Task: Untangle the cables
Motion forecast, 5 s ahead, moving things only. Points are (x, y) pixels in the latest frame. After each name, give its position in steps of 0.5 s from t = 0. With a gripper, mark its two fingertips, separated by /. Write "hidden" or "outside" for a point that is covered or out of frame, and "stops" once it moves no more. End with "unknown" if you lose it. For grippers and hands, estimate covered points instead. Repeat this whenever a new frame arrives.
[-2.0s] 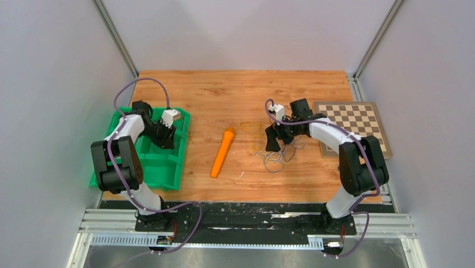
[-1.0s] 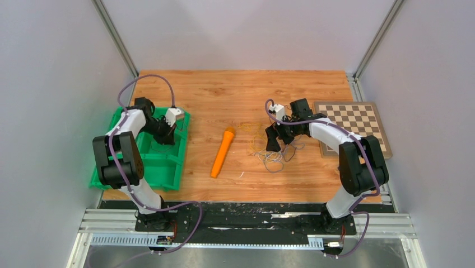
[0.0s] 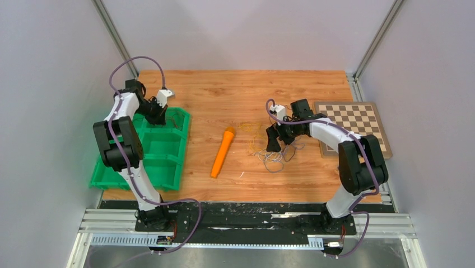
yellow cable: (252, 132) (252, 132) (252, 132) (252, 132) (246, 127) (190, 102) (135, 130) (120, 148) (121, 148) (123, 145) (123, 144)
robot's left gripper: (166, 124)/(166, 124) (159, 110)/(168, 118) (200, 98)/(211, 113) (247, 118)/(252, 127) (247, 124)/(247, 124) (194, 69)/(194, 69) (118, 128)/(118, 128) (109, 147)/(109, 147) (103, 135)/(103, 135) (100, 135)/(116, 134) (169, 111)/(186, 121)
robot's right gripper: (267, 150)/(278, 140) (268, 145)/(279, 134) (273, 143)/(284, 132) (283, 139)/(296, 132) (284, 140)/(295, 133) (276, 130)/(286, 122) (272, 133)/(281, 125) (272, 133)/(282, 124) (274, 134)/(285, 125) (275, 135)/(285, 125) (276, 152)/(286, 141)

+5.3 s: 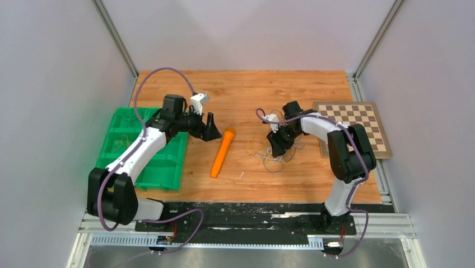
yellow cable: (263, 150) (263, 150) (264, 151) (261, 144) (234, 112) (169, 88) (129, 130) (116, 141) stops
blue cable: (281, 154) (280, 154) (280, 155) (280, 155) (279, 155) (279, 155) (280, 153) (281, 151) (276, 146) (268, 138) (255, 154)
pale blue cable: (281, 153) (280, 154) (280, 155) (280, 155) (279, 155) (279, 155) (280, 153) (281, 151) (276, 146) (268, 139) (255, 155)
white cable: (271, 154) (270, 154) (270, 155) (270, 155) (270, 155) (270, 154) (273, 152) (275, 150) (271, 145) (263, 138) (249, 157)
robot's left gripper: (210, 131)/(222, 136) (244, 140)/(255, 141) (253, 140)/(259, 140) (260, 142)/(260, 142) (222, 90)/(222, 90) (151, 80)/(151, 80) (95, 127)/(95, 127) (96, 134)/(96, 134) (109, 144)/(119, 143) (119, 104)/(142, 111) (220, 135)/(227, 149)
robot's right gripper: (274, 156)/(278, 151) (274, 157)/(276, 154) (274, 158)/(276, 155) (274, 158)/(276, 155) (277, 157)/(279, 155) (279, 156)/(280, 155) (280, 152)/(280, 152) (280, 150)/(281, 150) (280, 149)/(281, 149) (267, 139)/(268, 136) (282, 149)/(288, 142)

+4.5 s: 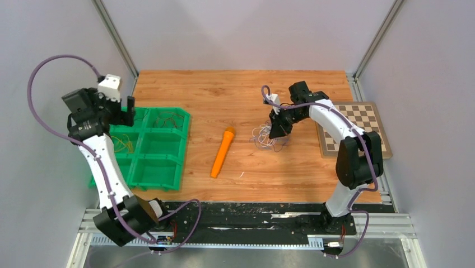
dark purple cable: (278, 127) (273, 133) (272, 133) (271, 133) (268, 127) (259, 105) (251, 105) (243, 106) (246, 102) (248, 95) (215, 74)
blue cable: (269, 137) (255, 154) stops
pale blue cable: (269, 138) (255, 155) (255, 155) (255, 155) (255, 155) (254, 154) stops
white cable: (264, 136) (249, 157) stops
robot's left gripper: (112, 107)/(135, 112) (215, 131)/(222, 145) (240, 132)/(247, 142) (230, 126)/(239, 138) (214, 122)/(226, 132) (204, 90)/(217, 107) (227, 85)/(236, 102) (237, 96)/(240, 100) (237, 89)/(237, 89) (239, 67)/(239, 67) (204, 14)/(204, 14)
robot's right gripper: (269, 138)/(269, 137) (282, 148)/(288, 141) (278, 131)/(286, 126) (277, 120)/(290, 113) (268, 115)/(269, 115) (253, 69)/(254, 69) (229, 86)/(230, 86) (226, 87)/(226, 86) (261, 88)/(273, 74) (253, 131)/(260, 123) (267, 139)/(268, 139)

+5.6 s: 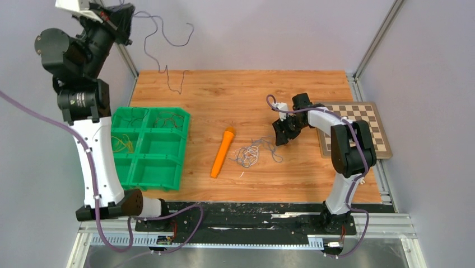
dark purple cable: (163, 44) (141, 83) (154, 108) (153, 111) (148, 99) (151, 100) (150, 115) (153, 129) (156, 142) (160, 146) (163, 147)
robot's left gripper: (132, 4)/(132, 4) (115, 63)/(115, 63) (135, 85)/(135, 85) (136, 97)/(136, 97) (126, 73)/(126, 73) (129, 68)/(129, 68) (136, 94)/(136, 94) (141, 107)/(141, 107) (146, 133)/(146, 133) (142, 133)/(152, 134) (132, 99)/(154, 104)

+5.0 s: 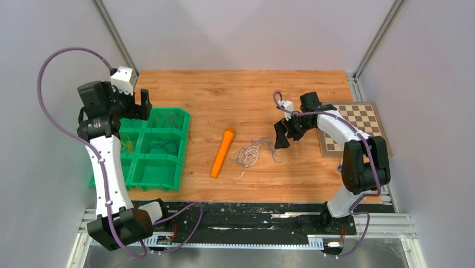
blue cable: (257, 152) (257, 151) (258, 137) (257, 124) (252, 126) (248, 116) (241, 92) (238, 78) (243, 74) (221, 50) (160, 44)
pale blue cable: (254, 153) (254, 153) (255, 140) (254, 130) (250, 137) (247, 138) (244, 130) (237, 120) (240, 121) (247, 133) (258, 144)
white cable: (249, 155) (249, 155) (251, 147) (250, 146) (244, 159) (247, 162) (251, 160) (239, 149) (242, 149) (242, 146) (242, 144)
robot's left gripper: (129, 101)/(152, 106) (148, 106)/(166, 110) (152, 103)/(169, 109) (203, 92)/(214, 108) (248, 116)/(249, 123) (248, 106)/(248, 106) (232, 42)/(232, 42) (235, 29)/(235, 29) (240, 29)/(240, 29) outside outside
robot's right gripper: (275, 147)/(286, 138) (261, 144)/(269, 134) (262, 130)/(262, 129) (257, 107)/(257, 107) (255, 118)/(255, 117) (258, 138)/(263, 123) (255, 124)/(261, 107) (241, 125)/(246, 105) (235, 102)/(245, 80) (236, 124)/(237, 122) (255, 134)/(263, 128)

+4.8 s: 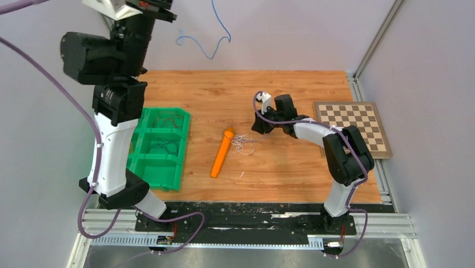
blue cable: (208, 35) (178, 60) (164, 85) (100, 113) hidden hidden hidden hidden (75, 130) (94, 133) (92, 130)
robot's left gripper: outside outside (134, 48)/(134, 48) (60, 91)/(60, 91) (37, 143)/(37, 143) (23, 129)/(23, 129) (32, 117)/(32, 117) (56, 125)/(56, 125) (16, 93)/(16, 93) (62, 114)/(62, 114) (33, 88)/(33, 88)
robot's right gripper: (252, 129)/(254, 127) (249, 122)/(258, 109) (249, 123)/(257, 107) (248, 123)/(255, 107) (244, 123)/(250, 107) (238, 123)/(244, 107) (239, 123)/(246, 107) (241, 125)/(249, 110) stops

